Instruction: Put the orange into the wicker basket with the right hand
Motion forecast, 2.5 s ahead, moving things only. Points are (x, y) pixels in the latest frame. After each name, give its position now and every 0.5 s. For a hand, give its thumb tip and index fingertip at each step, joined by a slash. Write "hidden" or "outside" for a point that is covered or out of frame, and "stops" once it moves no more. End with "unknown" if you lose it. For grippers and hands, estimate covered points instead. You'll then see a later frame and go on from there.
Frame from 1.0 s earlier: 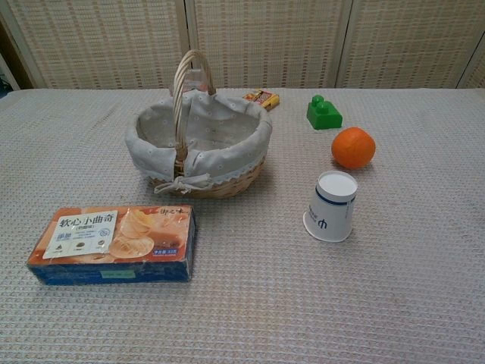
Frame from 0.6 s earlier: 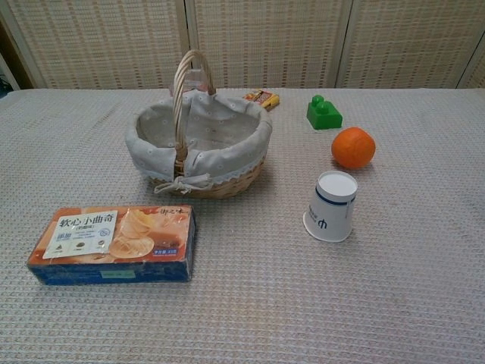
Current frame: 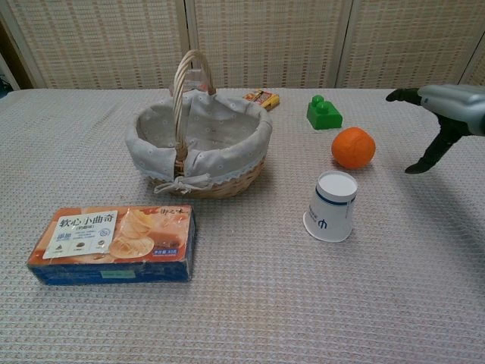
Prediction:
orange: (353, 148) (353, 148) (341, 143) (286, 89) (247, 103) (226, 133)
right robot hand: (407, 171)/(388, 99) (355, 175)/(344, 115) (330, 159)/(326, 104) (273, 107)/(272, 51) (234, 123)/(230, 65) (225, 125)/(222, 53)

